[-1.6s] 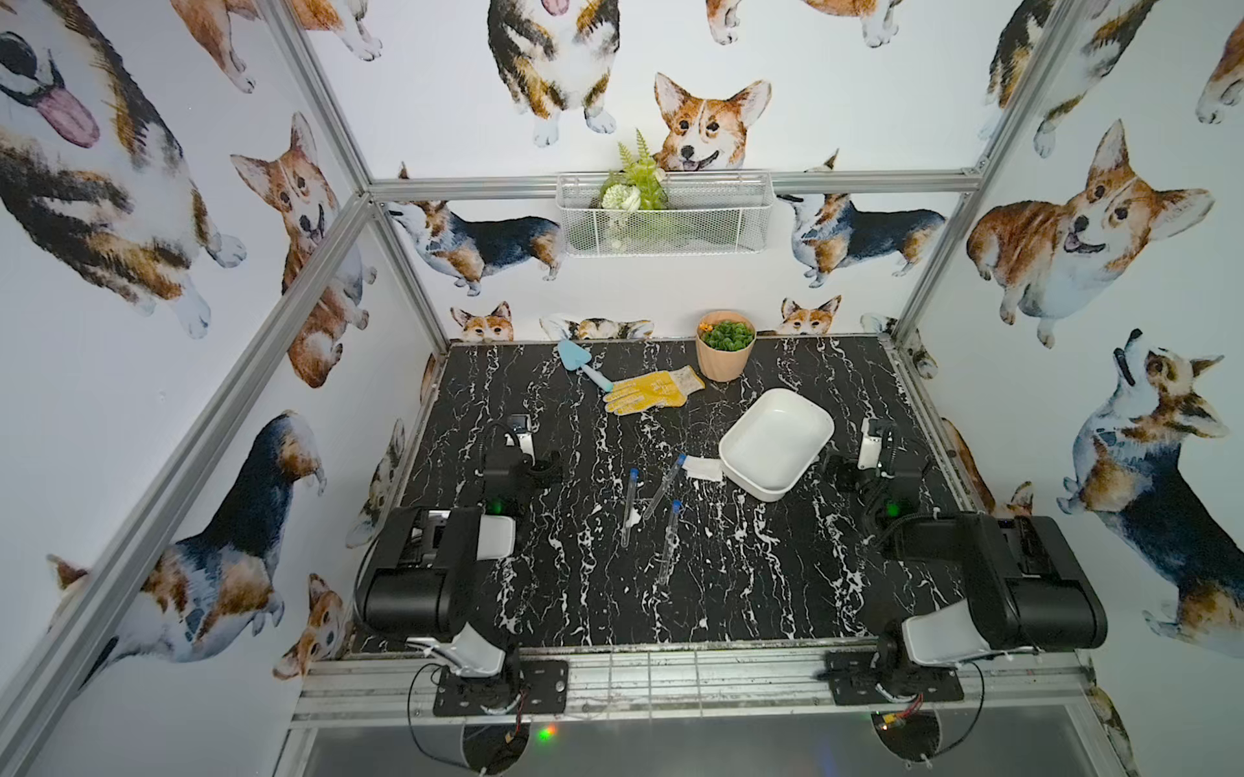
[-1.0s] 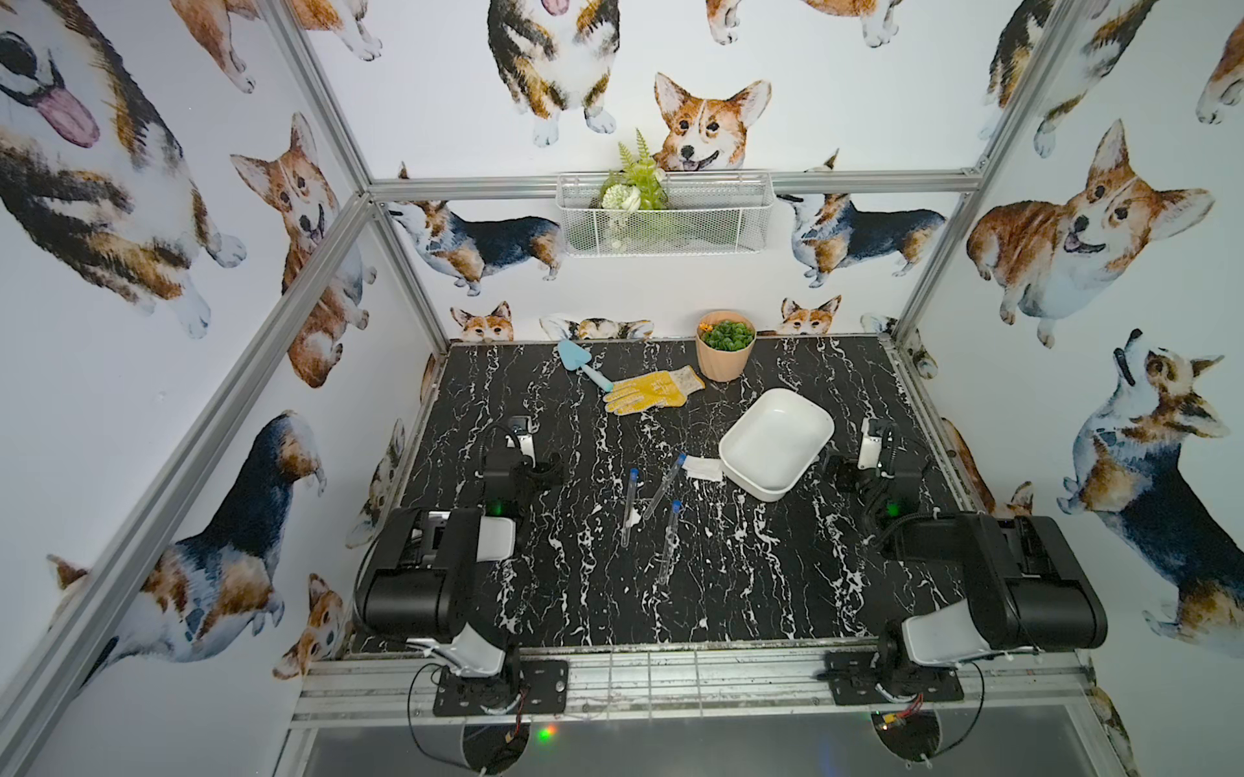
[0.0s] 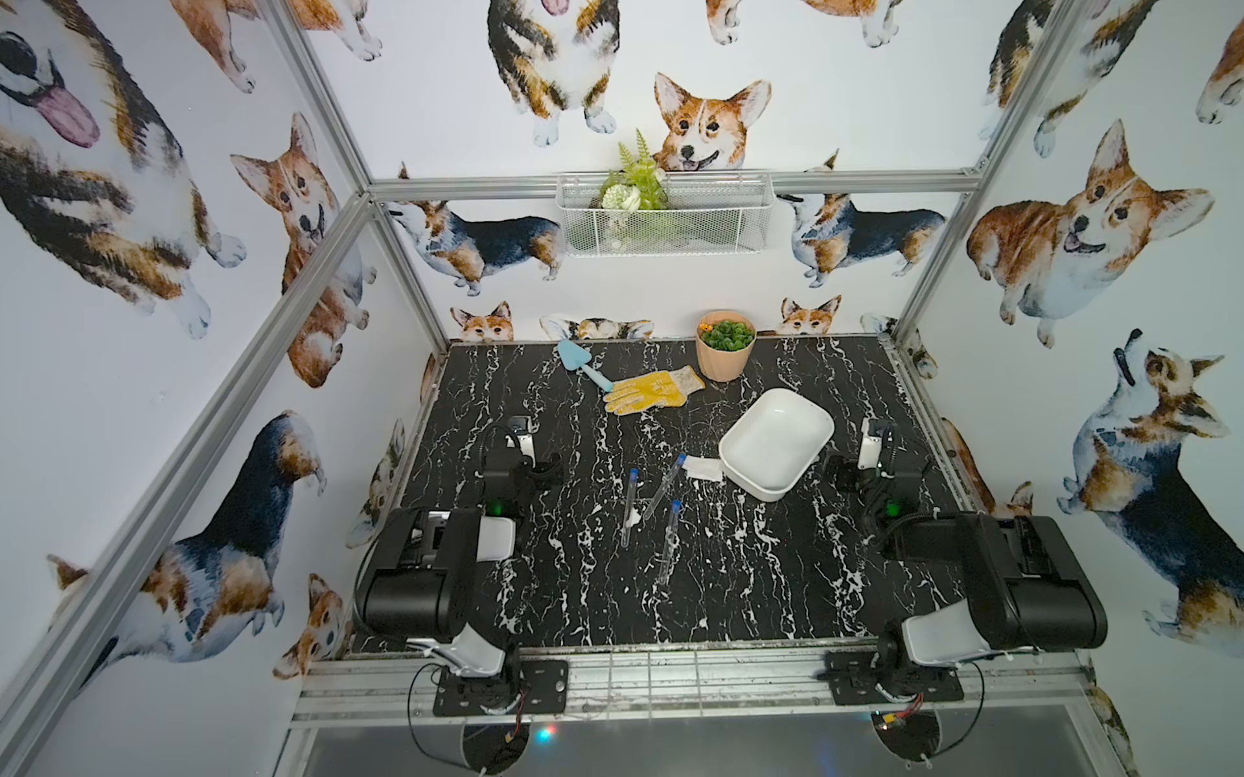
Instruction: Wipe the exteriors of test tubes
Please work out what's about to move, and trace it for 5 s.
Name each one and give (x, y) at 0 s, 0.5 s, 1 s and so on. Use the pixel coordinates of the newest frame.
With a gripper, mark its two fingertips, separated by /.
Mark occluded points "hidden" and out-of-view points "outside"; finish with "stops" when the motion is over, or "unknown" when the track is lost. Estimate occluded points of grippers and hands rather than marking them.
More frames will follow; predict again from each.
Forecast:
blue-capped test tube: (628, 507) (628, 507) (628, 507) (628, 507) (628, 507) (628, 507) (628, 507) (626, 504) (632, 467) (633, 444) (641, 425)
left gripper: (513, 464)/(556, 464) (494, 434)/(538, 434) (498, 418)/(542, 418) (585, 452)/(623, 456) (615, 466)/(649, 470) (621, 474)/(649, 476) (624, 476)/(644, 478) (628, 473)/(638, 475) (629, 434)/(639, 434) (624, 410)/(635, 409) (627, 391)/(636, 386)
right gripper: (832, 464)/(875, 464) (851, 443)/(892, 446) (846, 426)/(886, 431) (758, 432)/(802, 432) (734, 445)/(773, 447) (724, 454)/(763, 456) (729, 463)/(768, 464) (731, 466)/(769, 466) (735, 453)/(762, 459) (714, 373)/(738, 405) (686, 401)/(703, 429)

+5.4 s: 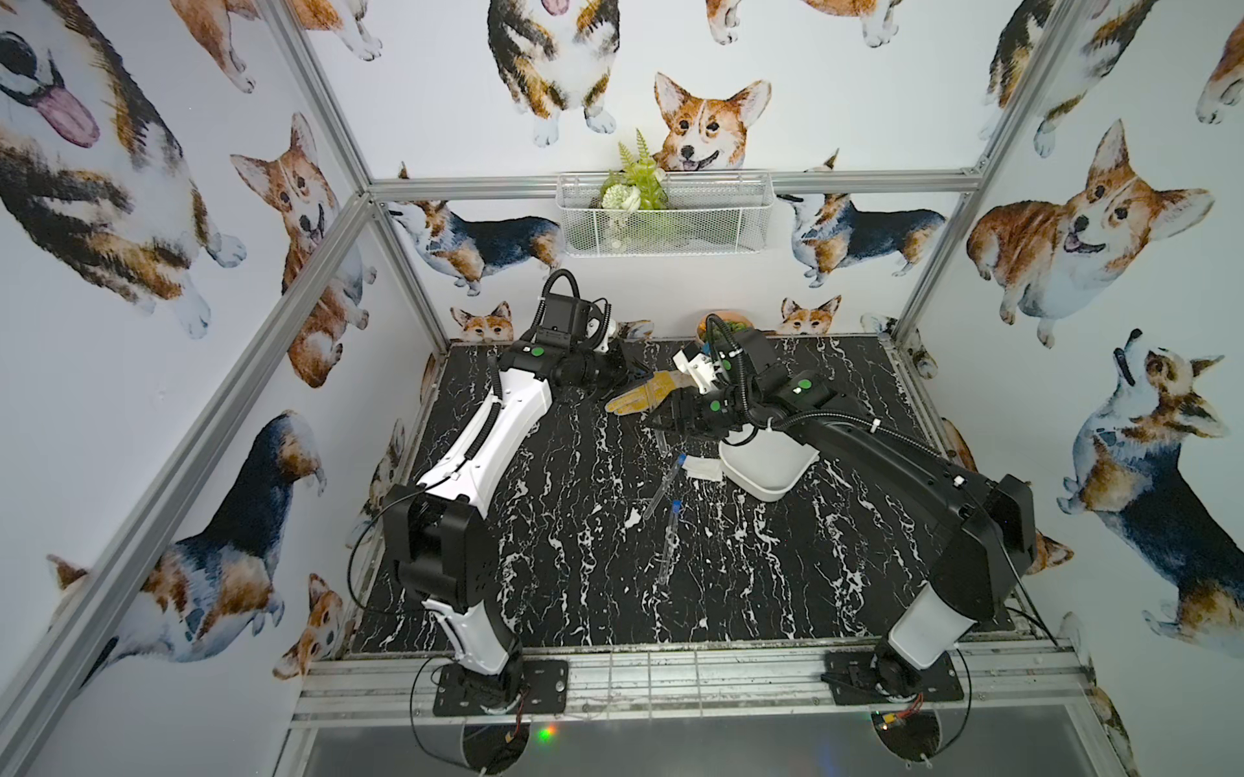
blue-capped test tube: (651, 418) (654, 415) (655, 413) (654, 412) (648, 413) (628, 418) (605, 434) stops
white plastic tub: (776, 443) (776, 443) (776, 443) (776, 443) (776, 443) (776, 443) (776, 443) (770, 445) (753, 450) stops
left gripper: (634, 381)/(641, 375) (637, 376)/(644, 370) (639, 374)/(646, 368) (639, 373)/(647, 367) (633, 374)/(642, 370) (611, 379)/(621, 375) (586, 393)/(595, 389) stops
right gripper: (649, 414)/(657, 433) (645, 420)/(656, 438) (644, 424)/(657, 440) (644, 428)/(658, 442) (651, 433)/(667, 448) (673, 438)/(694, 456) (691, 418)/(727, 433) (698, 429)/(735, 439) (734, 462)/(759, 472) (768, 489)/(782, 498) (783, 472)/(796, 473)

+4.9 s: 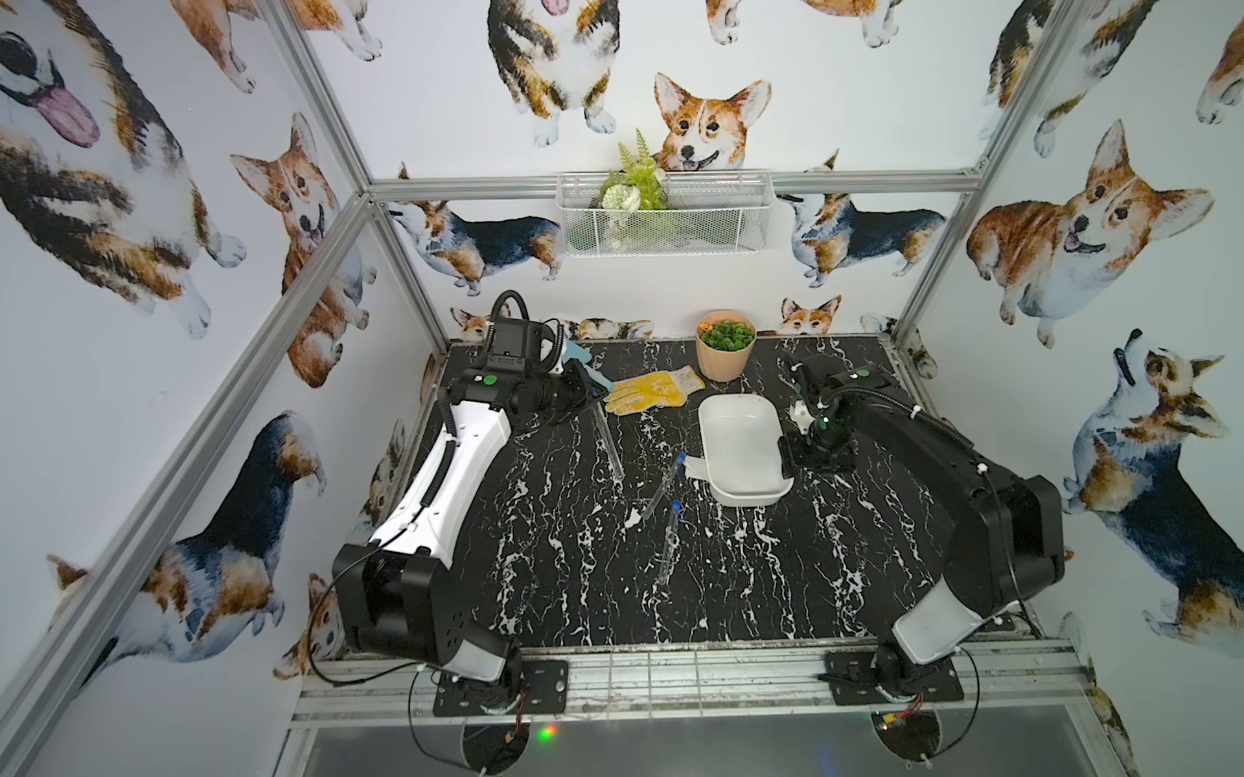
blue-capped test tube: (606, 437) (610, 429) (616, 425) (616, 427) (603, 433) (606, 448) (605, 456) (608, 459) (616, 456) (631, 452) (637, 450)
small white wipe: (704, 468) (704, 468) (704, 468) (704, 468) (704, 468) (704, 468) (704, 468) (694, 472) (676, 462) (646, 443) (639, 447)
white plastic tub: (744, 451) (744, 451) (774, 443) (799, 451) stops
left gripper: (587, 396)/(597, 392) (591, 390)/(601, 387) (597, 387)/(606, 383) (597, 388)/(606, 385) (584, 392)/(594, 388) (594, 409)/(606, 407) (593, 417)/(605, 415) (598, 420)/(609, 418) (605, 418)/(617, 416) (619, 413)/(631, 412) (623, 412)/(635, 409)
right gripper: (783, 472)/(797, 474) (781, 468)/(791, 470) (809, 470)/(818, 472) (832, 458)/(853, 460) (717, 457)/(748, 459) (691, 464)/(719, 464) (699, 466)/(712, 468) (695, 466)/(703, 471) (680, 454)/(685, 460) (650, 435)/(653, 443) (644, 441)/(648, 449)

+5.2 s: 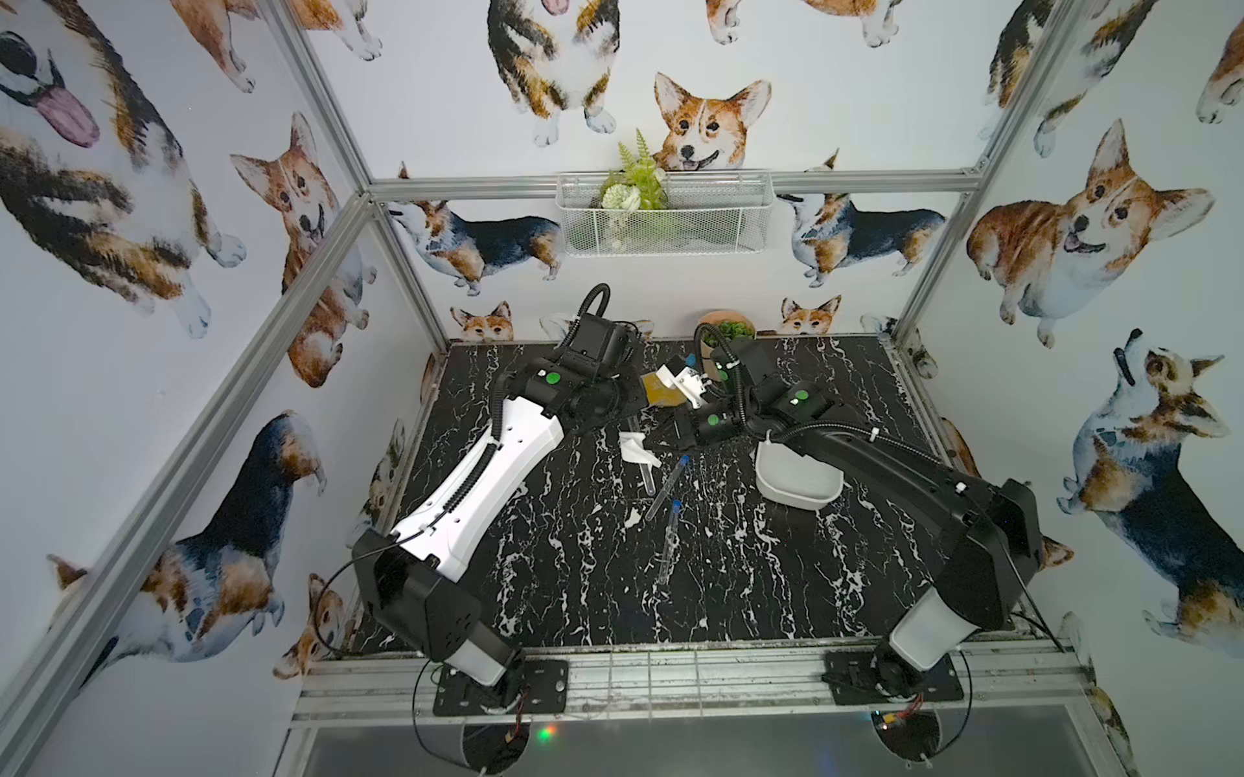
blue-capped test tube: (640, 449) (651, 441) (657, 440) (658, 442) (655, 443) (653, 433) (652, 429) (661, 426) (660, 430) stops
small white wipe: (638, 449) (642, 449) (652, 428) (657, 422) (653, 412) (662, 433) (655, 421) (655, 420) (665, 433) (664, 420) (681, 431)
left gripper: (624, 412)/(636, 408) (631, 406)/(642, 401) (634, 406)/(646, 400) (635, 406)/(647, 401) (634, 406)/(645, 402) (635, 396)/(647, 392) (634, 392)/(646, 388) (640, 391)/(652, 387) (646, 393)/(658, 389) stops
right gripper: (643, 443)/(647, 451) (646, 441)/(650, 449) (652, 416)/(656, 424) (657, 406)/(661, 414) (657, 395)/(661, 403) (670, 421)/(673, 429) (663, 405)/(666, 413) (663, 403)/(667, 411) (673, 419)/(676, 426) (672, 403)/(676, 411) (687, 419)/(691, 427)

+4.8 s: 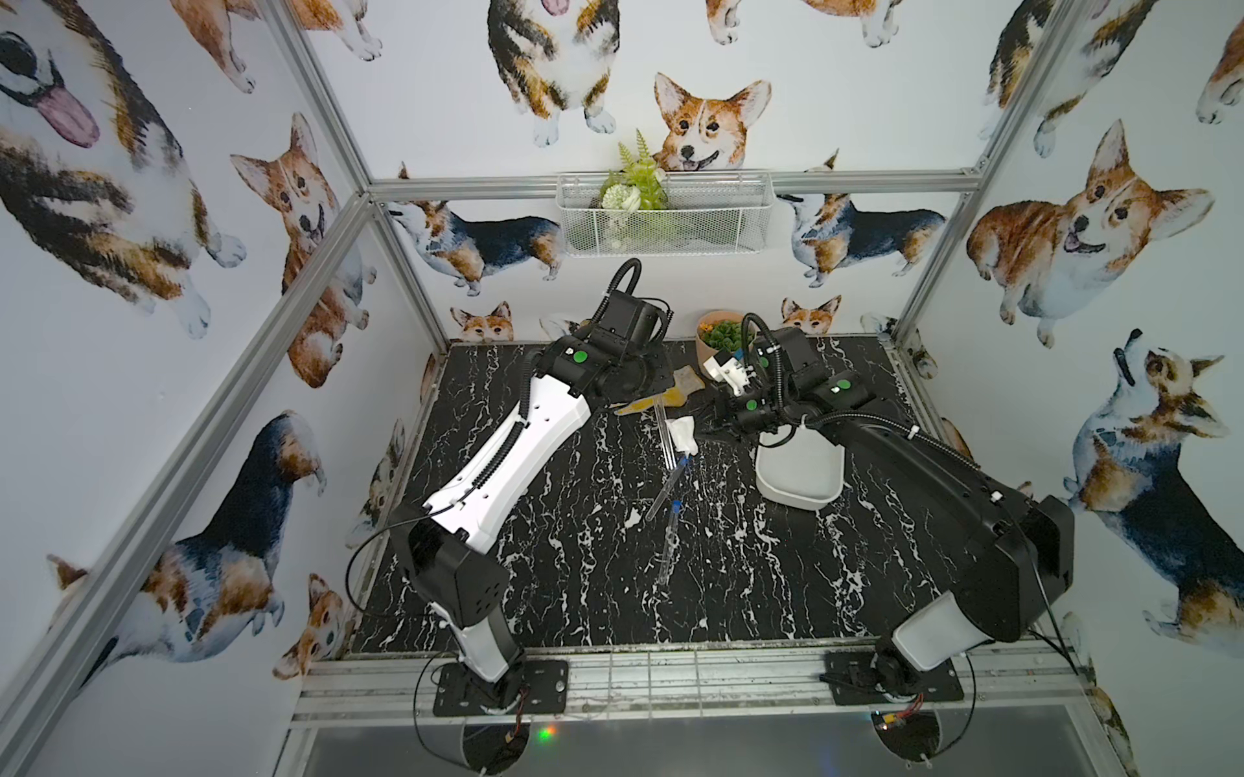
small white wipe: (682, 435) (677, 424) (667, 428) (674, 429) (665, 416) (667, 433) (651, 420) (663, 435) (653, 427) (671, 447) (664, 437)
right gripper: (690, 422)/(694, 429) (682, 413)/(686, 421) (673, 418)/(676, 426) (680, 420)/(684, 427) (669, 406)/(673, 414) (673, 424)/(677, 432) (657, 410)/(661, 418) (669, 427)/(673, 435) (659, 418)/(663, 425) (677, 437)/(681, 445) (670, 427)/(674, 435)

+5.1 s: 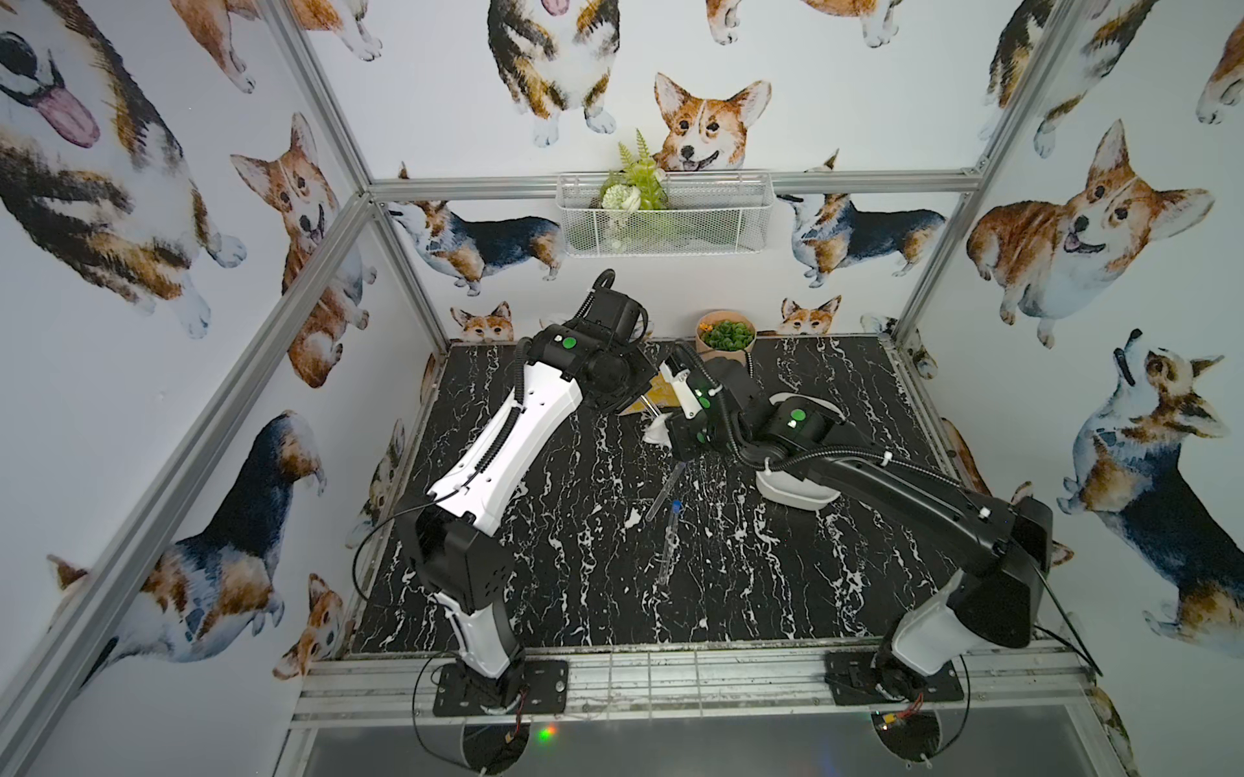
blue-capped test tube: (669, 422) (671, 422) (674, 422) (671, 414) (680, 410) (690, 406) (705, 421) (715, 420) (711, 422) (692, 429) (686, 429)
small white wipe: (659, 431) (665, 433) (698, 447) (655, 433) (677, 437) (700, 441) (726, 485) (744, 501) (739, 512) (724, 502) (713, 480)
left gripper: (638, 392)/(647, 385) (641, 394)/(651, 387) (647, 394)/(657, 387) (667, 383)/(678, 381) (680, 378)/(692, 378) (694, 373)/(706, 375) (709, 389)/(720, 391) (716, 392)/(728, 394) (713, 392)/(725, 394) (696, 396)/(708, 398) (690, 394)/(702, 396)
right gripper: (665, 422)/(669, 429) (671, 423)/(674, 431) (706, 441)/(709, 449) (663, 425)/(667, 433) (684, 429)/(688, 437) (706, 433)/(709, 441) (730, 477)/(734, 483) (748, 491)/(753, 497) (743, 502)/(749, 507) (727, 490)/(733, 496) (719, 470)/(725, 476)

